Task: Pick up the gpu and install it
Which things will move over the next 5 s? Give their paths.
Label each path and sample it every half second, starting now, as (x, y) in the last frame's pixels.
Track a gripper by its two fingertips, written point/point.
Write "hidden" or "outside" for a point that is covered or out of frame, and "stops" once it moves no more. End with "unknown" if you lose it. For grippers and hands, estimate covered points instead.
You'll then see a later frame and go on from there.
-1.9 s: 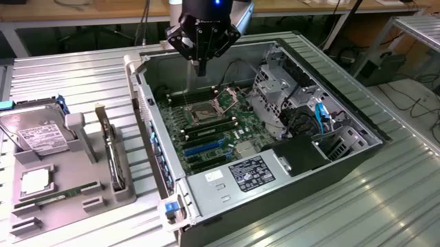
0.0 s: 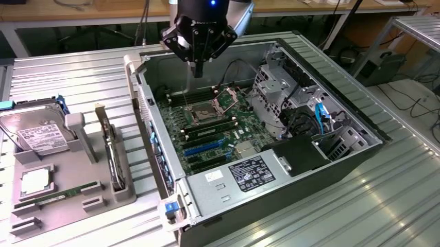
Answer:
gripper: (237, 73)/(236, 73) (227, 76)/(227, 76) (211, 79)/(210, 79) (194, 82)/(194, 82) (176, 87)/(176, 87) (165, 92)/(164, 92) (154, 97)/(154, 97) (146, 102)/(146, 102) stops

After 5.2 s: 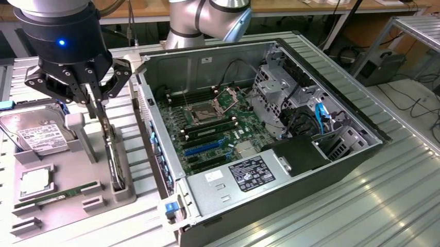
gripper: (147, 103)/(145, 103) (154, 102)/(138, 103) (155, 102)/(137, 103) (155, 108)/(137, 109) (155, 114)/(137, 116) (156, 120)/(137, 122) (155, 124)/(137, 126) (155, 127)/(137, 129) (156, 129)/(138, 131) (156, 132)/(139, 134) (157, 134)/(140, 137)

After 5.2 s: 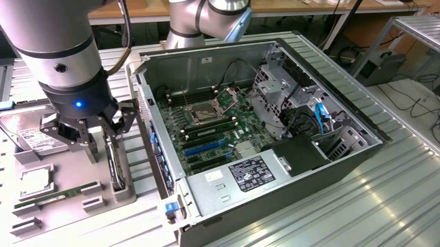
gripper: (157, 134)/(140, 137) (157, 135)/(140, 137) (157, 138)/(141, 140) (158, 141)/(142, 143) (158, 144)/(143, 146) (158, 144)/(143, 146) (158, 144)/(143, 146) (155, 144)/(146, 146) stops

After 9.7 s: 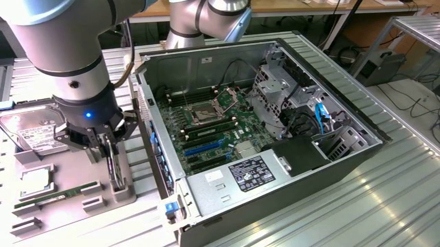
black graphics card: (111, 151) (110, 148) (108, 143) (105, 136) (103, 127) (102, 118) (104, 110) (108, 103) (121, 97) (135, 91) (152, 88)
gripper: (156, 141)/(148, 143) (155, 137)/(147, 139) (154, 131)/(146, 132) (153, 123)/(144, 124) (152, 115)/(143, 116) (153, 105)/(143, 106) (155, 96)/(145, 97) (159, 89)/(149, 90) (170, 82)/(161, 83) (183, 77)/(173, 77) (198, 74)/(189, 75)

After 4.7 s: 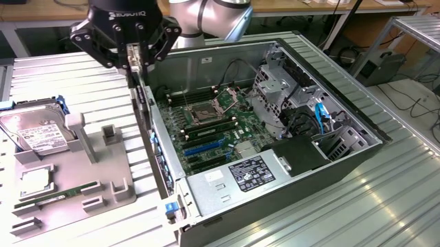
black graphics card: (140, 89) (160, 87) (179, 86) (197, 87) (209, 89) (218, 90) (224, 91) (230, 92) stops
gripper: (188, 75)/(179, 76) (204, 73)/(195, 74) (224, 71)/(215, 72) (238, 71)/(230, 72) (250, 75)/(242, 75) (261, 77)/(254, 78) (268, 79)/(261, 79) (272, 81)/(265, 81) stops

